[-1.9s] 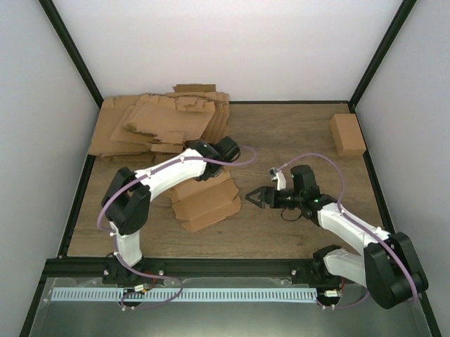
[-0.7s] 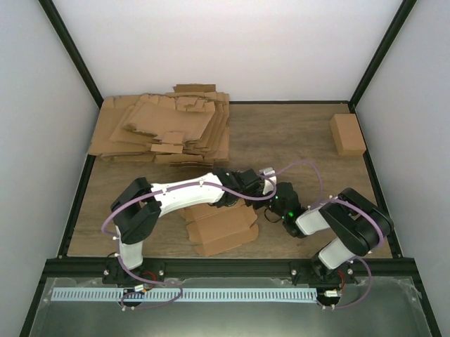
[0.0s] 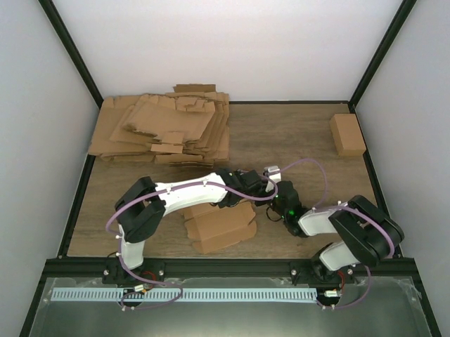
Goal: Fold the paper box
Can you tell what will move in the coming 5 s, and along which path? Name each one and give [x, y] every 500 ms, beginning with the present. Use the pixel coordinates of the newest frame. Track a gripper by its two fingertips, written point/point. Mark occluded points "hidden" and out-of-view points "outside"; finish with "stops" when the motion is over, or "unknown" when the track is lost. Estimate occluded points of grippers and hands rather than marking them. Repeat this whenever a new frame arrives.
robot's left gripper: [209, 179]/[209, 179] [215, 181]/[216, 184] [213, 182]/[213, 182] [212, 182]/[213, 183] [218, 173]/[231, 194] [193, 158]/[214, 171] [195, 172]/[206, 182] [205, 178]/[206, 179] [209, 178]/[209, 178] stops
robot's right gripper: [250, 182]/[254, 181] [251, 183]/[254, 182] [240, 196]/[257, 189] [250, 185]/[250, 185] [250, 182]/[250, 182] [250, 181]/[250, 181] [250, 181]/[250, 181] [251, 179]/[251, 179] [248, 179]/[256, 176] [255, 188]/[262, 187] [258, 187]/[258, 187]

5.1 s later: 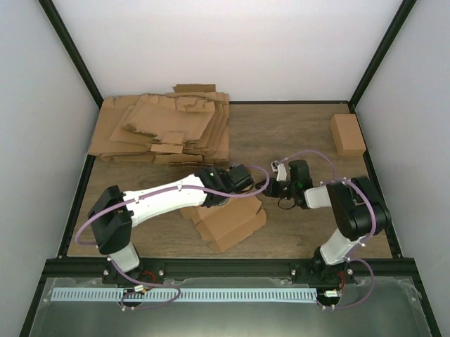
brown cardboard box blank: [224, 211] [228, 208] [230, 209] [232, 214] [236, 218] [240, 222] [239, 224] stops
robot's left gripper: [212, 181]/[212, 181] [214, 180]/[214, 180] [217, 178]/[217, 178] [220, 185]/[220, 185] [227, 191]/[227, 192] [229, 199]/[230, 199] stops
robot's right gripper: [257, 186]/[257, 186] [251, 187]/[251, 187] [248, 189]/[248, 189] [250, 193]/[250, 193] [252, 196]/[252, 196] [255, 197]/[255, 197] [256, 195]/[257, 195] [258, 191]/[263, 191] [264, 197]/[272, 200] [263, 220]/[270, 226] [269, 231]/[277, 239]

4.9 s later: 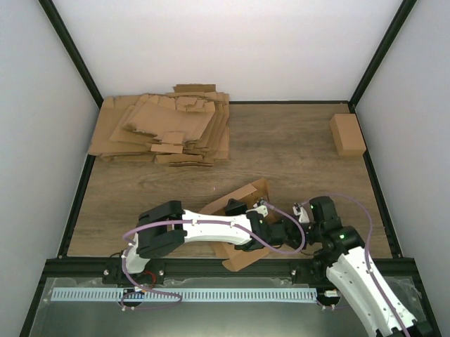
brown cardboard box blank: [239, 225] [239, 225] [238, 221] [229, 209] [227, 199] [226, 192] [225, 186] [226, 185] stops
robot's left gripper: [231, 200]/[231, 200] [232, 199]/[232, 199] [233, 197]/[233, 198] [225, 186]/[225, 186] [224, 180]/[224, 181] [223, 175]/[224, 176] [226, 175]/[226, 176] [221, 170]/[221, 171] [219, 167]/[220, 167] [216, 165]/[216, 165] [214, 167]/[214, 167]
robot's right gripper: [268, 229]/[276, 237] [271, 240]/[279, 250] [266, 235]/[274, 244] [256, 222]/[262, 230] [249, 206]/[254, 212] [247, 198]/[253, 202] [249, 195]/[255, 199] [254, 193]/[263, 197] [254, 189]/[262, 192] [250, 183]/[253, 186] [252, 175]/[255, 177]

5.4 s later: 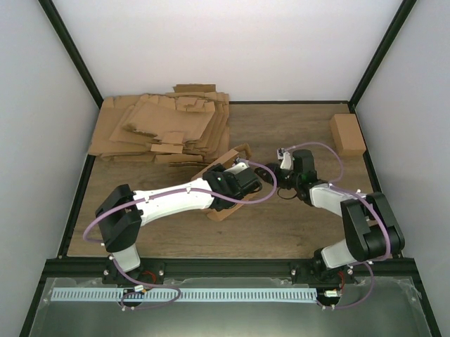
brown cardboard box blank: [226, 183] [227, 183] [228, 183] [229, 185] [229, 187] [230, 188] [230, 190] [229, 192] [228, 195] stops
robot's left gripper: [214, 167]/[215, 167] [215, 167]/[215, 167] [215, 167]/[215, 168] [215, 167]/[215, 167] [223, 177]/[224, 177] [222, 178]/[222, 178] [222, 178]/[222, 178] [221, 177]/[222, 177] [220, 173]/[220, 173] stops
robot's right gripper: [256, 170]/[260, 173] [256, 170]/[256, 170] [253, 176]/[253, 176] [253, 175]/[253, 175] [256, 183]/[256, 183] [259, 179]/[262, 179] [252, 167]/[261, 165] [253, 165]/[254, 165] [250, 170]/[251, 170] [246, 174]/[249, 175] [248, 172]/[257, 173]

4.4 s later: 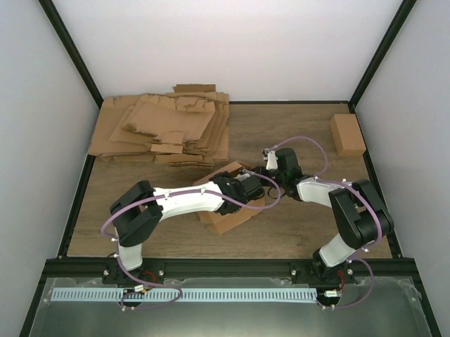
robot's right gripper: [247, 174]/[250, 174] [246, 173]/[254, 173] [259, 166]/[267, 168] [246, 167]/[251, 165] [242, 175]/[247, 172] [244, 173]/[250, 170] [254, 171]/[264, 166] [271, 147]/[293, 145] [263, 171]/[281, 167] [259, 166]/[272, 163] [254, 171]/[265, 169]

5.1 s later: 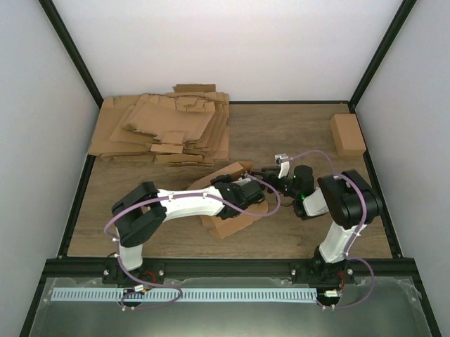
brown cardboard box blank: [229, 200] [229, 201] [229, 201] [229, 201] [229, 202] [229, 203] [229, 204] [230, 204] [235, 207] [234, 211] [233, 215]
robot's left gripper: [219, 177]/[219, 177] [219, 177]/[219, 178] [219, 177]/[219, 178] [219, 177]/[219, 178] [219, 178]/[219, 178] [220, 178]/[220, 179] [222, 179]/[222, 180] [224, 182]/[225, 185] [233, 180]/[243, 197] [221, 151]/[240, 163] [233, 168]/[244, 173]
robot's right gripper: [251, 173]/[262, 170] [250, 175]/[257, 169] [249, 174]/[253, 168] [249, 179]/[251, 173] [241, 180]/[245, 172] [238, 183]/[244, 176] [236, 180]/[243, 175] [239, 177]/[243, 174] [241, 177]/[243, 175] [241, 180]/[243, 178] [238, 182]/[240, 180]

